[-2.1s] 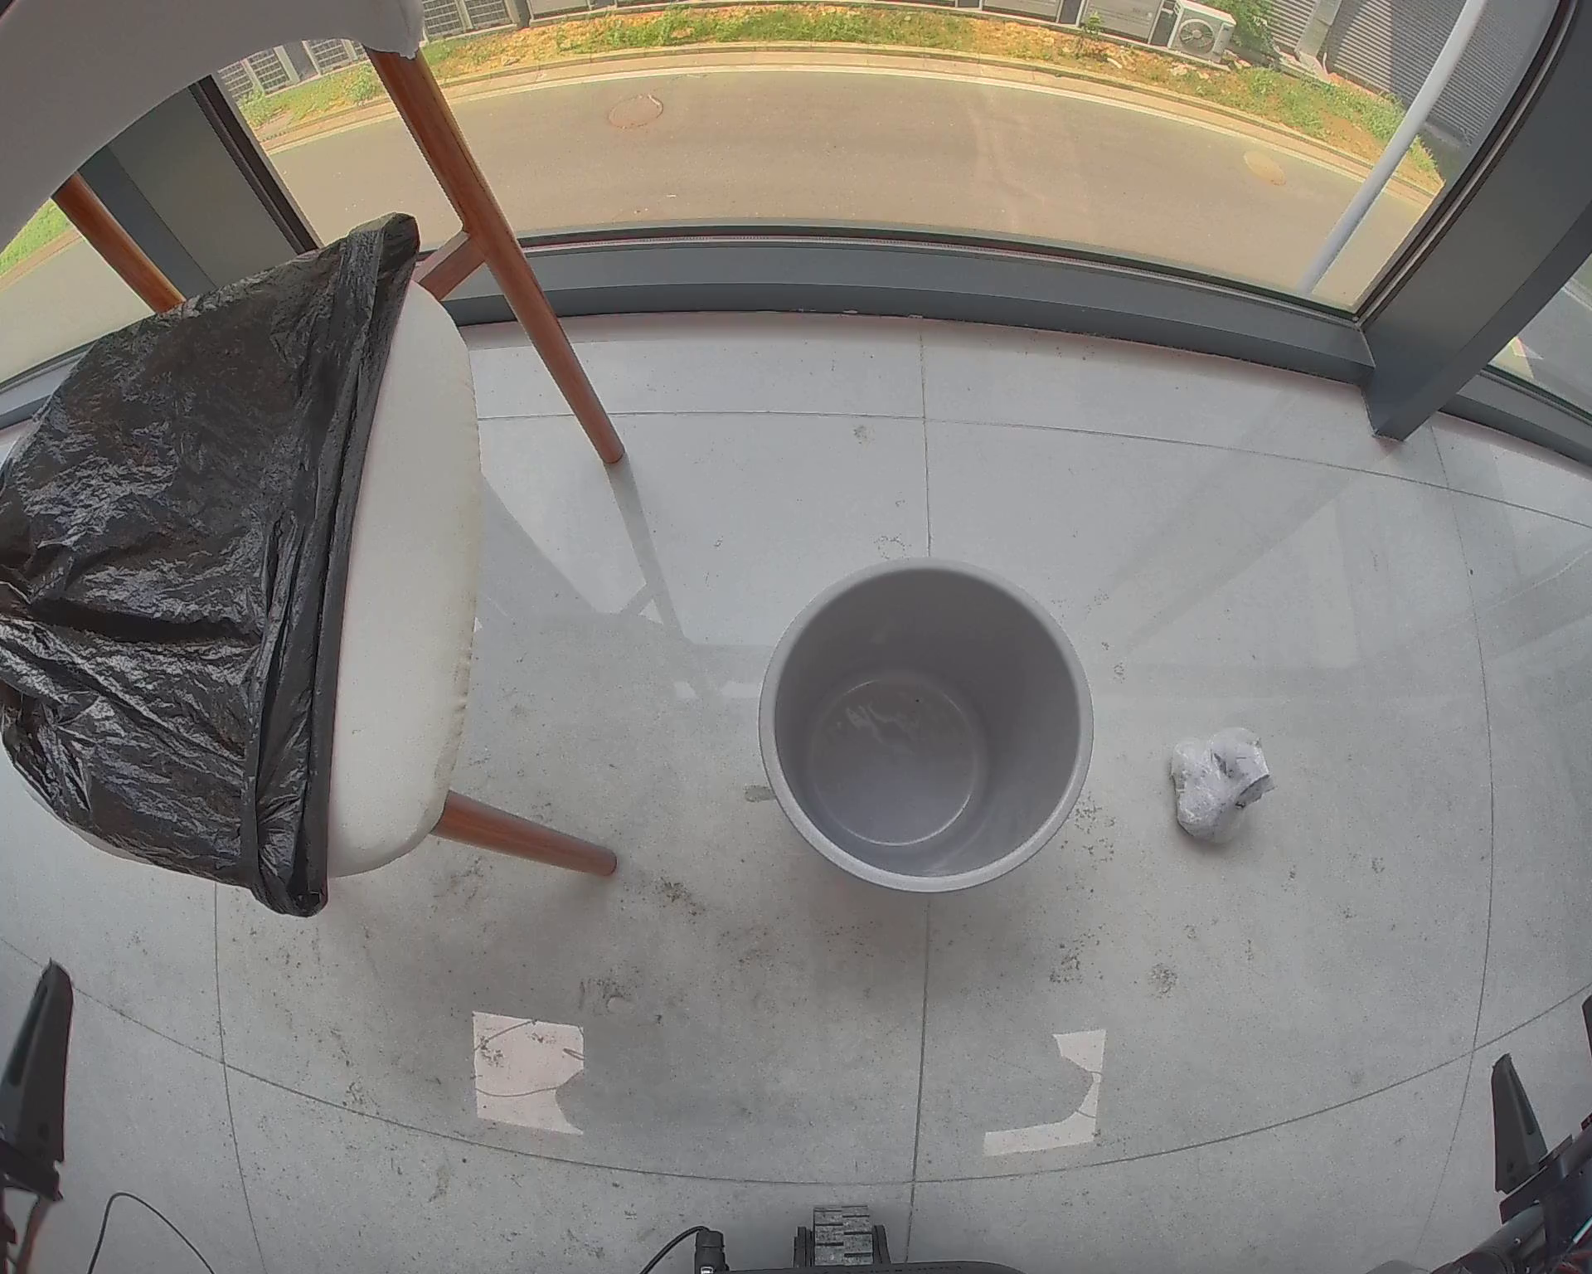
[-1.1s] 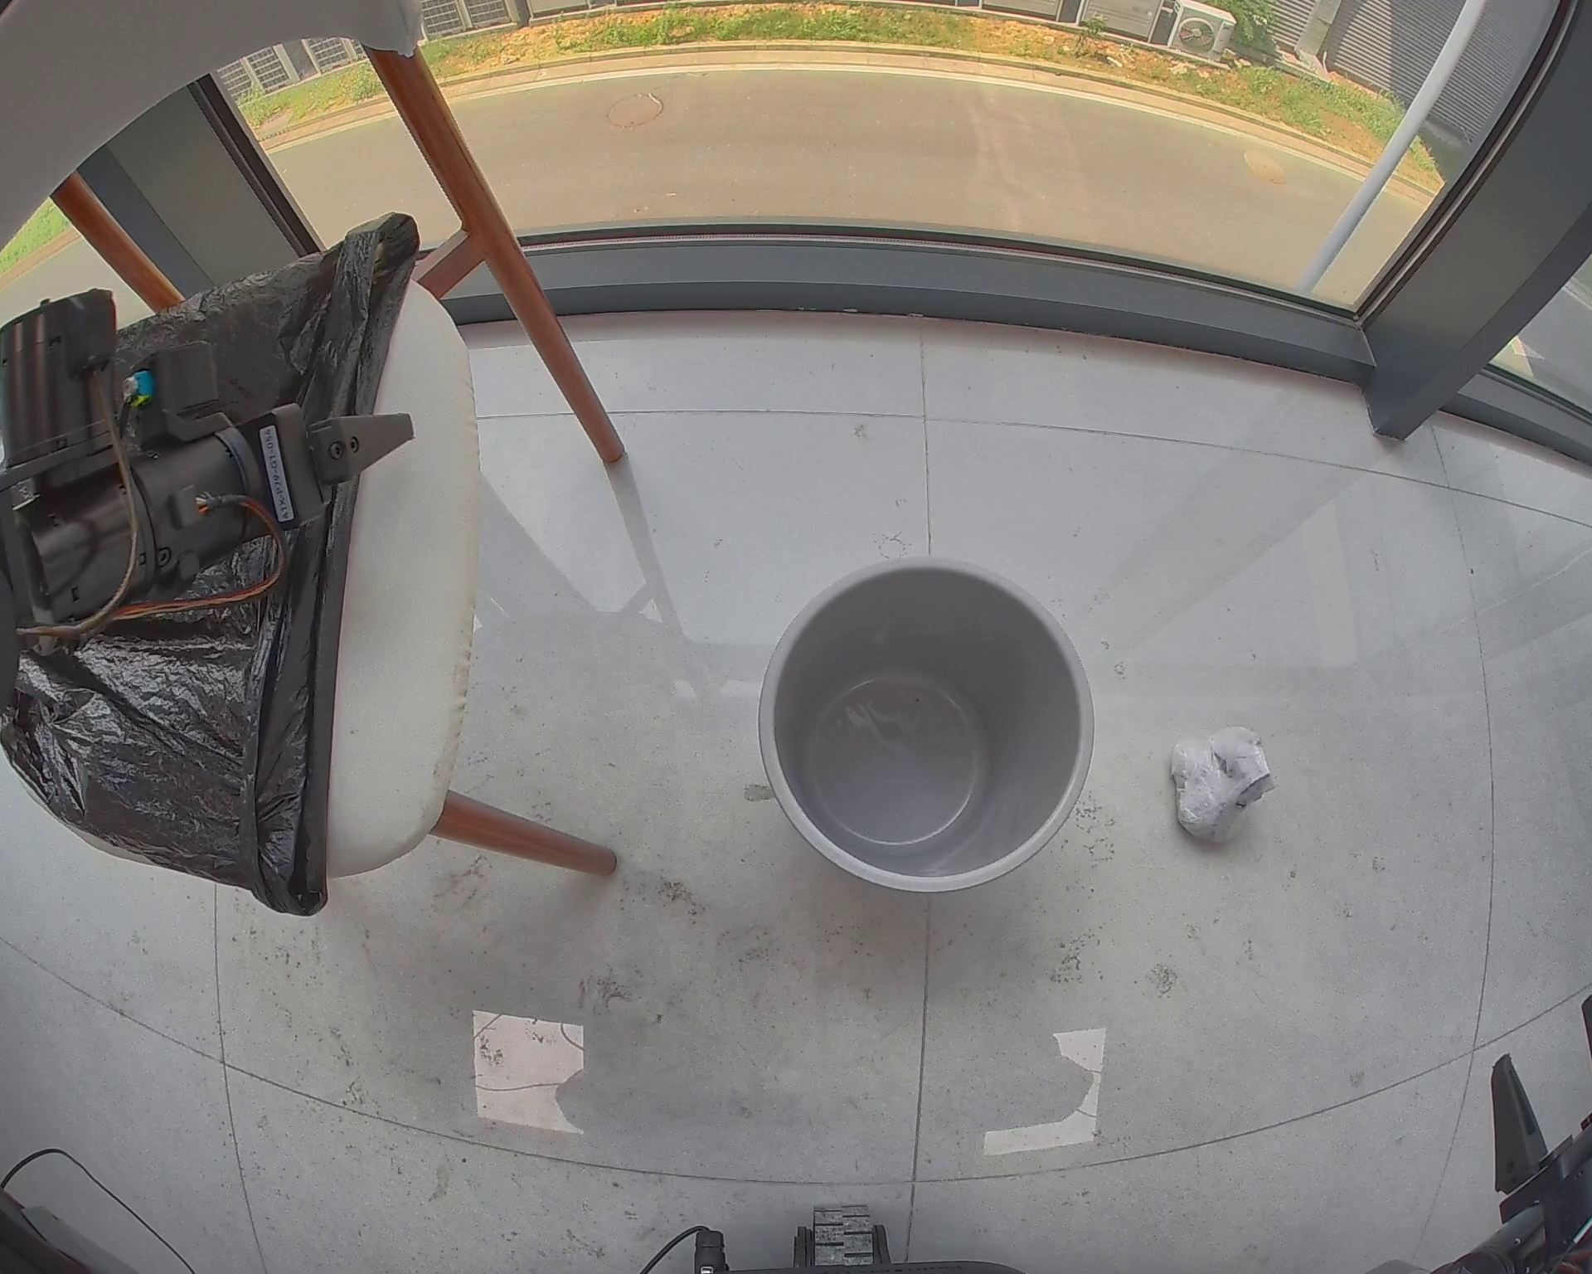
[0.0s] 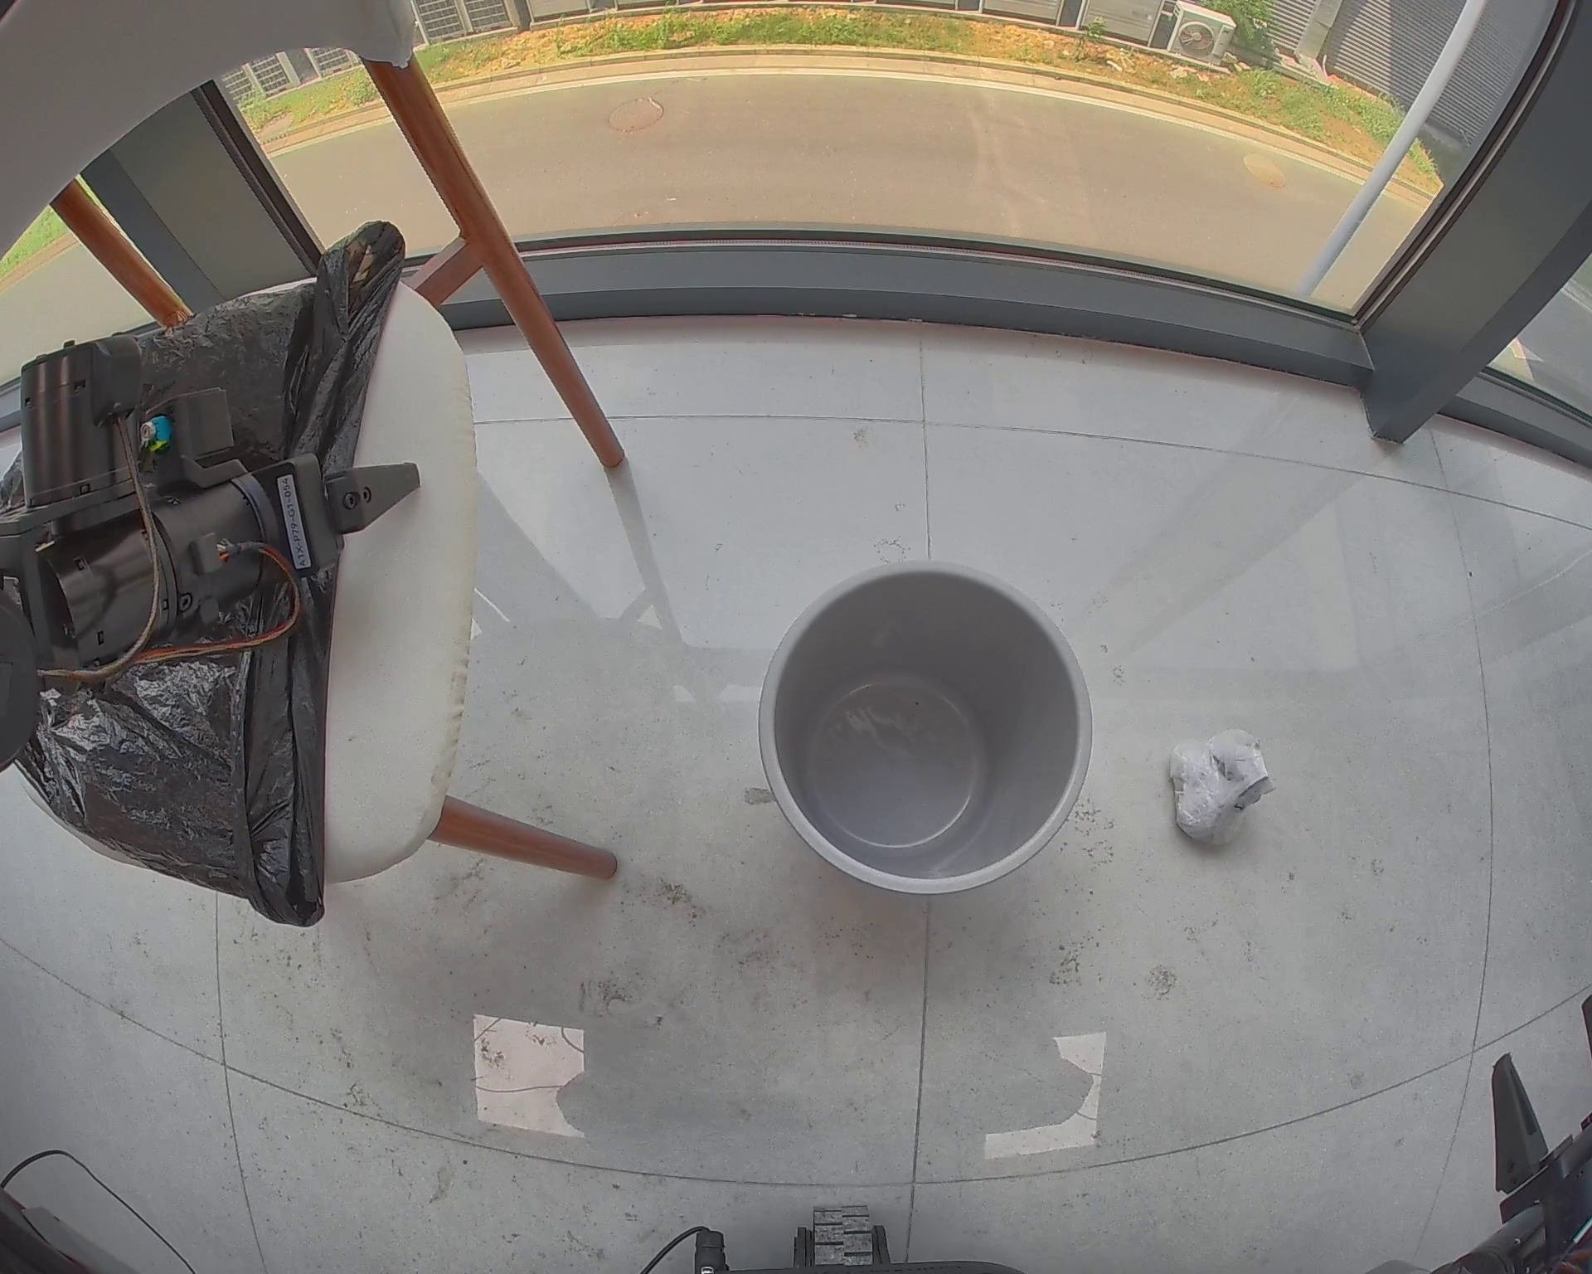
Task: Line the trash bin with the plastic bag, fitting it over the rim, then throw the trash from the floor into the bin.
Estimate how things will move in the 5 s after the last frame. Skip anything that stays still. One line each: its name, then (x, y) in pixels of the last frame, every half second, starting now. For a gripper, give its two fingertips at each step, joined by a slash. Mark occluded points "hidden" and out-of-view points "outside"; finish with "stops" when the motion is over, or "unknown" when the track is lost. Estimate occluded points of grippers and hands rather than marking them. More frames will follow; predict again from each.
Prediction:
black plastic bag: (189, 577) (187, 580) (202, 569) (223, 571) (281, 577) (383, 527) (501, 459) (668, 424) (757, 473) (795, 456) (879, 470)
robot's left gripper: (303, 546)/(419, 518) (272, 552)/(378, 521) (304, 504)/(309, 502) (277, 491)/(281, 488) (273, 483)/(275, 478) (243, 345)/(241, 339) (280, 171)/(275, 162) (541, 38)/(534, 23) (643, 27)/(636, 9) (706, 38)/(699, 19) (757, 157)/(752, 138)
robot's right gripper: (1504, 1058)/(1585, 1007) (1503, 1059)/(1585, 1006) (1503, 1059)/(1585, 1007) (1504, 1058)/(1585, 1006) (1504, 1058)/(1585, 1007) (1514, 1049)/outside (1552, 1009)/(1560, 939) (1363, 1006)/(1355, 956) (1046, 682)/(1117, 720) (979, 668)/(1006, 689) (1095, 566)/(1097, 571)

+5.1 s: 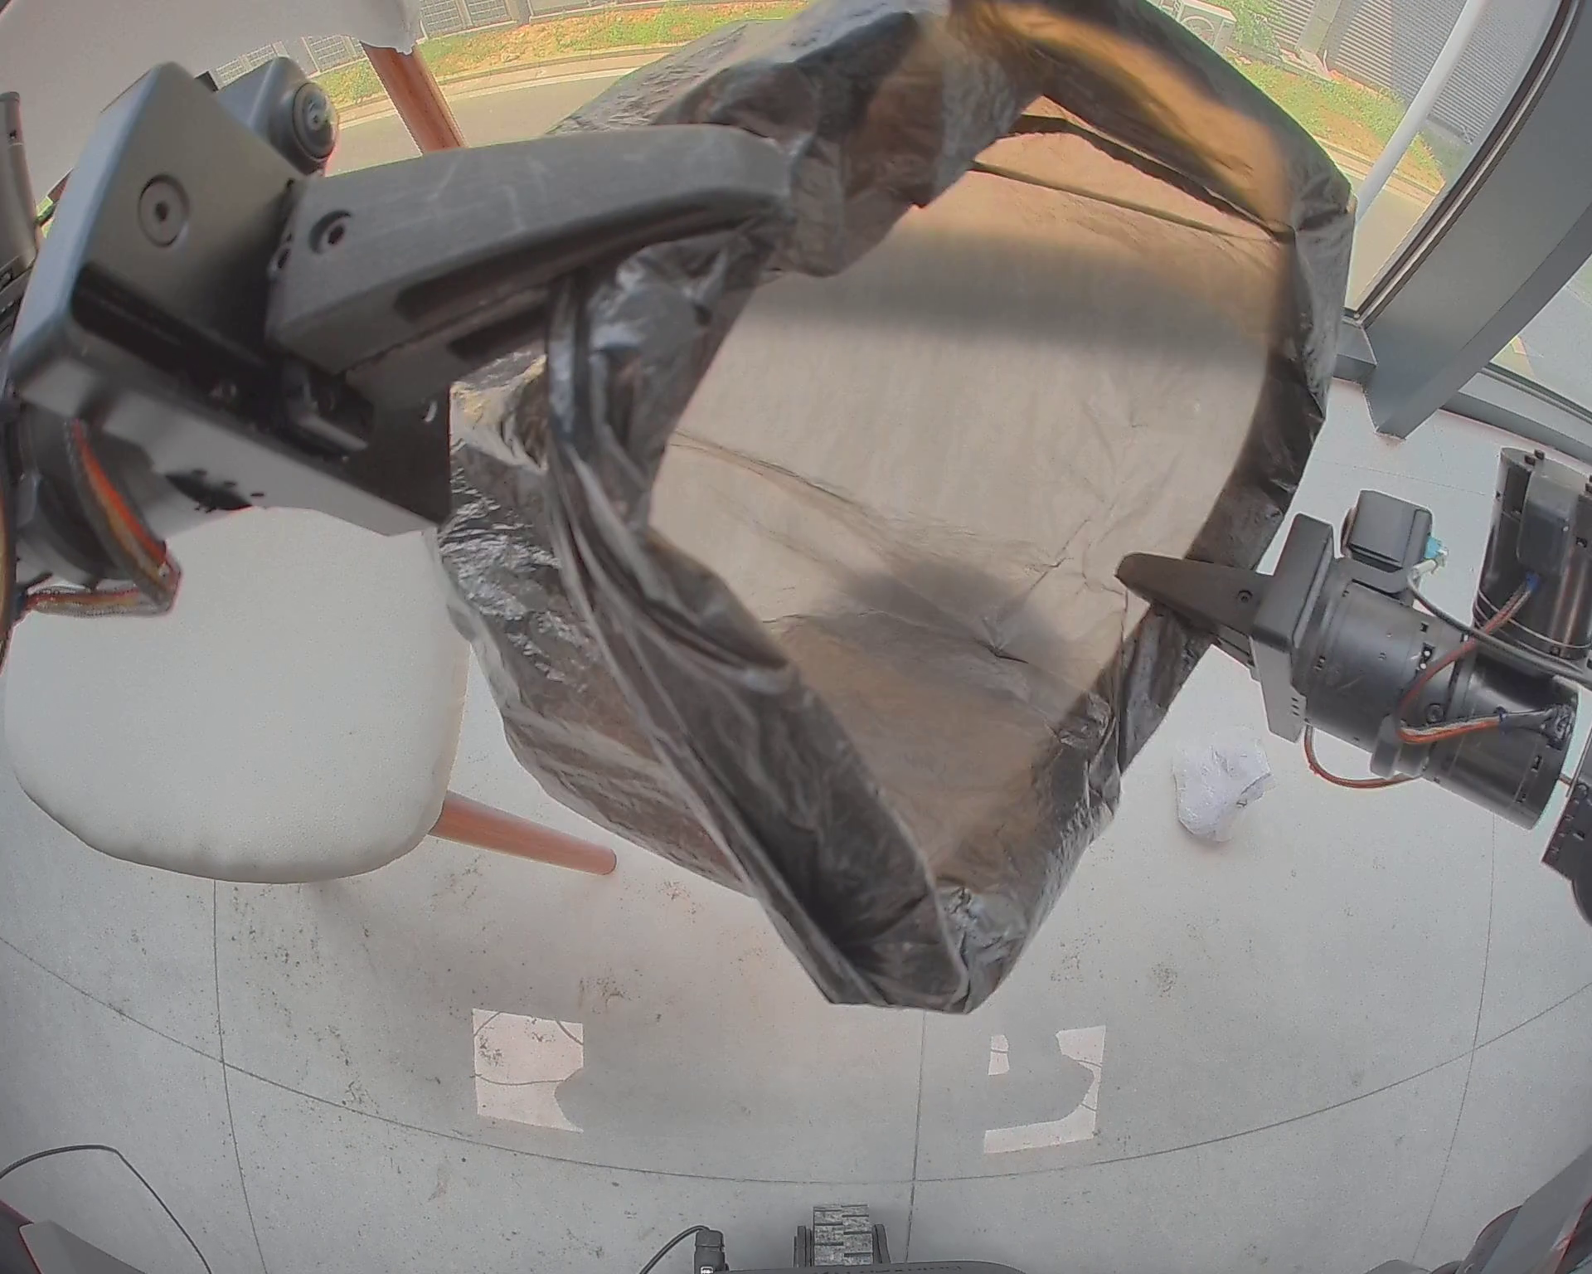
black plastic bag: (895, 473) (1025, 632) (1075, 685) (1124, 738) (1099, 764) (1034, 742) (1010, 629) (992, 664) (953, 688) (930, 711) (924, 725)
robot's left gripper: (774, 184)/(770, 167) (956, 359)/(957, 349) (1026, 615)/(1029, 612) (974, 752)/(976, 752) (930, 761)/(934, 760) (852, 668)/(856, 667) (840, 530)/(845, 530) (827, 595)/(832, 595) (801, 606)/(807, 607) (707, 624)/(741, 634) (644, 594)/(781, 632)
robot's right gripper: (1127, 574)/(1130, 579) (1247, 739)/(1249, 741) (1306, 702)/(1309, 704) (1318, 745)/(1320, 745) (1248, 848)/(1251, 848) (1161, 744)/(1165, 744) (1160, 627)/(1164, 628) (1157, 707)/(1161, 708) (1116, 792)/(1201, 794) (1162, 785)/(1243, 784) (1299, 739)/(1372, 756)

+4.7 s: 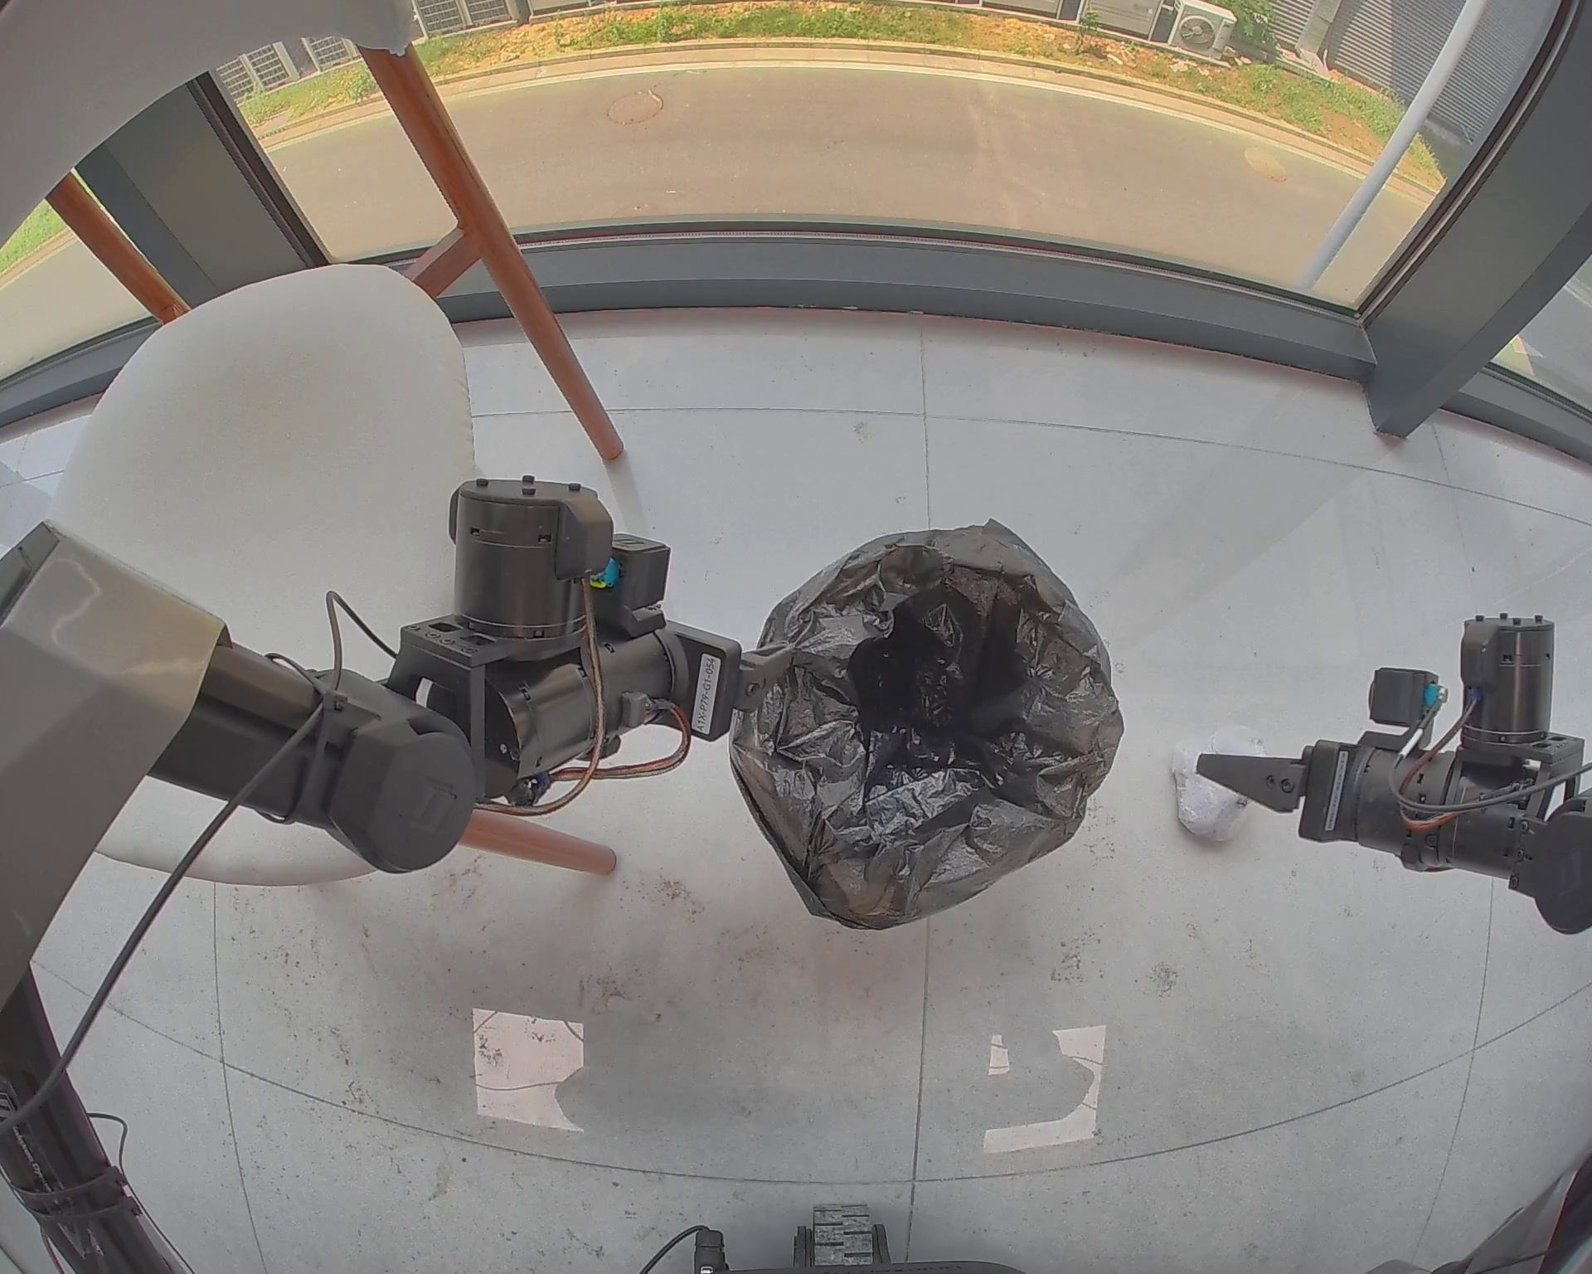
crumpled white trash: (1216, 784) (1216, 784) (1216, 784) (1216, 782) (1212, 736) (1204, 660) (1127, 640) (970, 700) (920, 744) (900, 761) (900, 761)
robot's left gripper: (656, 617)/(779, 654) (623, 530)/(771, 564) (518, 394)/(695, 413) (342, 304)/(516, 284) (298, 278)/(465, 246) (266, 303)/(426, 274) (235, 285)/(387, 244) (107, 335)/(231, 276) outside/(83, 617) (48, 974)/(136, 987) (83, 1064)/(198, 1123)
robot's right gripper: (1204, 766)/(1282, 772) (1327, 754)/(1398, 767) (1264, 739)/(1333, 741) (1211, 750)/(1280, 750) (1245, 757)/(1251, 757) (1287, 619)/(1292, 620) (1143, 615)/(1149, 614) (1043, 638)/(1122, 616) (1243, 726)/(1312, 701) (1433, 968)/(1495, 889) (1496, 1056)/(1577, 1003)

